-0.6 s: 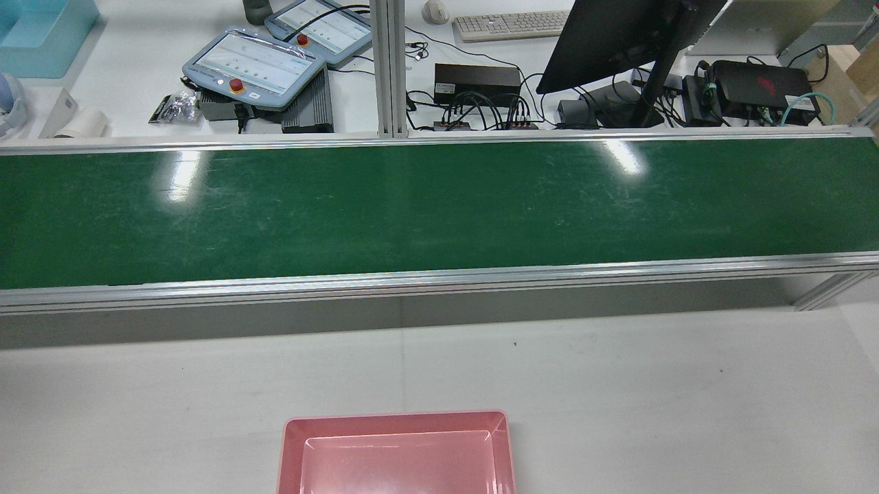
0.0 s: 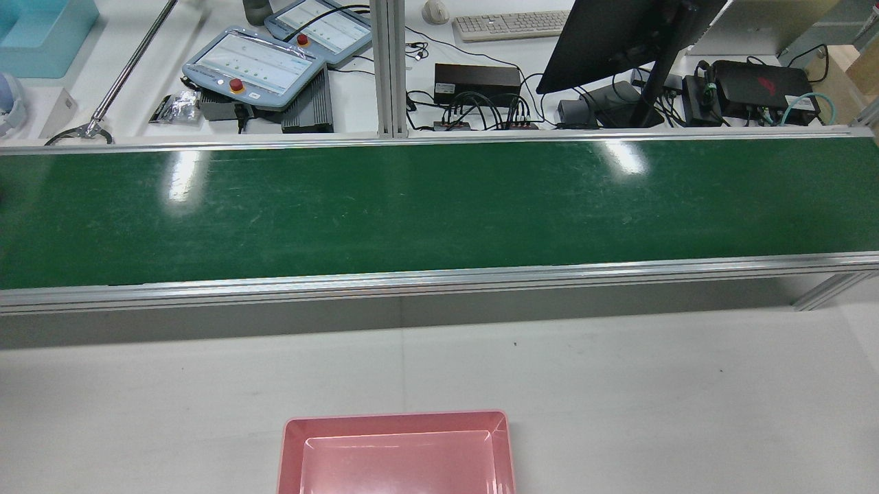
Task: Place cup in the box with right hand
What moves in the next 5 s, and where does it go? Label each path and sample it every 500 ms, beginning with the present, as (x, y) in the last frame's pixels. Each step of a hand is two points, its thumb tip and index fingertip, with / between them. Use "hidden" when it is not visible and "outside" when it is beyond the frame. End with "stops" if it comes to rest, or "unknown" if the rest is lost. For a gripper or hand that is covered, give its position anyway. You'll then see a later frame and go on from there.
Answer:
blue plastic cup: hidden hidden (129, 170) (164, 169) (234, 167) (303, 165) (374, 164) (445, 162) (511, 161) (575, 158) (632, 155)
robot hand: outside outside (731, 126)/(722, 84) (699, 139)/(687, 93) (653, 153)/(639, 103) (638, 158)/(625, 106) (637, 166)/(623, 113) (636, 174)/(621, 119) (629, 170)/(619, 118) (622, 173)/(614, 122) (615, 173)/(622, 117)

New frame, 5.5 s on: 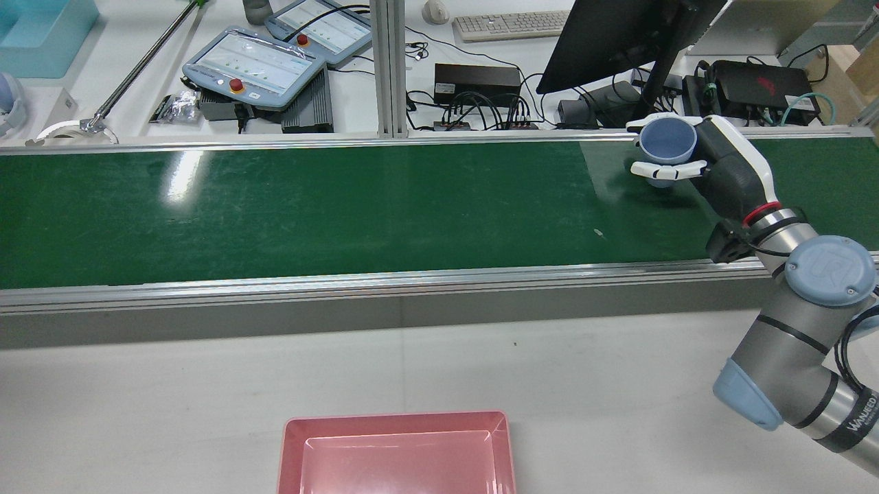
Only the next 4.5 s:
blue plastic cup: (666, 150) (677, 134) (628, 156) (538, 290) (449, 424) (435, 440) (400, 484) (374, 491) stops
robot hand: (632, 167)/(628, 126) (644, 150)/(632, 117) (591, 192)/(569, 140) (504, 329)/(480, 268) (418, 465)/(391, 395) (431, 493)/(380, 399) (449, 482)/(400, 347) (622, 299)/(562, 206) (772, 162)/(727, 92) outside

